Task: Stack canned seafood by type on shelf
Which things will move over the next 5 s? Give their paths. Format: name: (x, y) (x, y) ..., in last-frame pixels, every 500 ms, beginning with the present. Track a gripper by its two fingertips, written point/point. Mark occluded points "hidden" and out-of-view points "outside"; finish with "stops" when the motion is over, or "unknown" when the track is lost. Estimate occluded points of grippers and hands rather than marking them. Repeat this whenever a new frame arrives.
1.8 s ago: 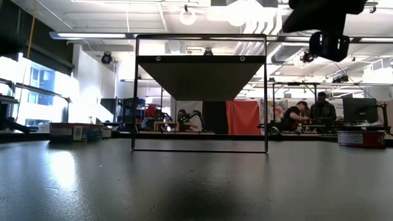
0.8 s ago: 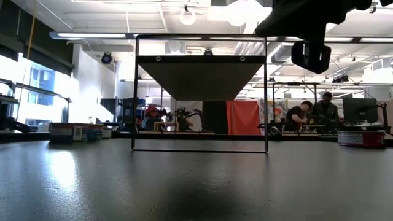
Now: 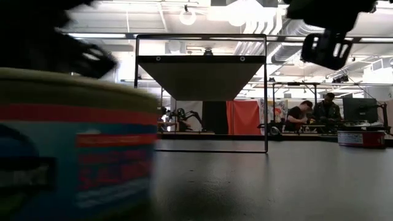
blue and pink salmon can: (58, 146) (69, 146) (77, 146) (77, 146) (82, 140) (111, 110) (152, 107) (197, 109) (212, 110) (212, 110) (201, 75)
left gripper: (6, 123)/(21, 117) outside outside (2, 77)/(11, 71) (13, 112)/(25, 108) (43, 164)/(55, 156) outside outside outside outside outside
right gripper: (286, 12)/(288, 18) (232, 34)/(235, 44) (193, 63)/(198, 74) (208, 109)/(216, 116) (197, 111)/(206, 118) (184, 31)/(190, 40) (201, 11)/(203, 16) (226, 6)/(222, 5) (217, 12)/(208, 6) (274, 74)/(201, 44) (204, 37)/(172, 31)

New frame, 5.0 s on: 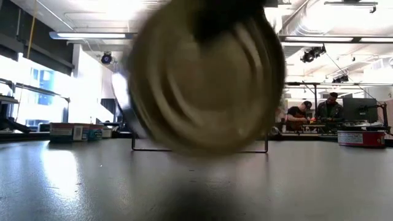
blue and pink salmon can: (201, 75) (218, 40) (231, 11) (231, 3) (235, 26) (220, 56) (235, 61) (261, 63) (247, 62) (228, 60) hidden
left gripper: outside outside outside outside outside outside (164, 4)/(161, 6) (123, 6)/(121, 9) (115, 6)/(113, 10) stops
right gripper: (204, 37)/(172, 31) (218, 19)/(201, 20) (230, 5)/(225, 12) outside (230, 23)/(228, 28) (219, 53)/(217, 55) (234, 58)/(232, 60) (261, 60)/(257, 62) (248, 60)/(244, 62) (229, 60)/(225, 62) (228, 62)/(225, 64)

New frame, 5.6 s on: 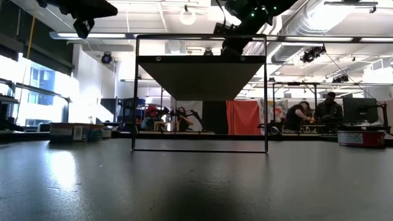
right gripper: (228, 63)/(224, 65) (227, 63)/(223, 65) (226, 63)/(222, 65) (227, 63)/(222, 65) (229, 62)/(223, 65) (217, 35)/(216, 47) (204, 4)/(210, 26) outside outside outside outside

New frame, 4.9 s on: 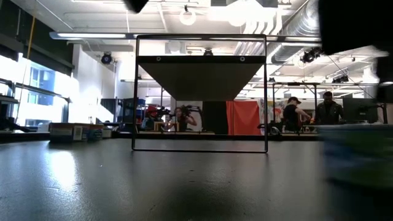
green seafood can: (372, 157) (223, 154) (193, 152) (196, 152) (197, 152) (190, 143) (166, 118) (142, 112) (163, 114) (193, 117) (226, 121)
left gripper: outside (101, 44)/(106, 42) (127, 76)/(131, 74) (163, 121)/(167, 118) (162, 121)/(166, 116) (155, 123)/(159, 118) (138, 127)/(143, 122) (126, 132)/(132, 127) outside outside outside
right gripper: outside (276, 74)/(269, 74) (257, 82)/(257, 82) (267, 150)/(261, 143) (262, 147)/(256, 141) (252, 133)/(247, 127) (220, 83)/(218, 81) (179, 43)/(182, 47) outside (170, 28)/(165, 30) (225, 106)/(198, 101)

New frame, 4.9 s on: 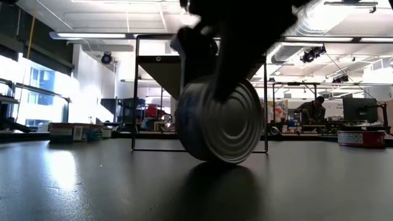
green seafood can: (219, 120) (246, 122) (188, 21) (199, 10) (196, 9) hidden (214, 2) (239, 6) (259, 16) (235, 27) (229, 33)
right gripper: (220, 99)/(189, 95) (240, 122)/(222, 118) outside (203, 12)/(201, 16) (189, 6)/(189, 10) outside outside outside (253, 12)/(247, 16) (226, 25)/(223, 29) (221, 33)/(219, 36)

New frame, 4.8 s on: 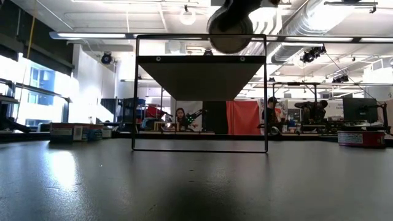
green seafood can: (230, 30) (228, 37) (227, 42) (226, 45) (224, 50) (224, 54) stops
right gripper: (222, 29)/(219, 33) (220, 39)/(218, 41) (219, 46)/(217, 45) (218, 47)/(217, 43) (218, 48)/(215, 37) (221, 25)/(218, 19) outside outside outside outside outside

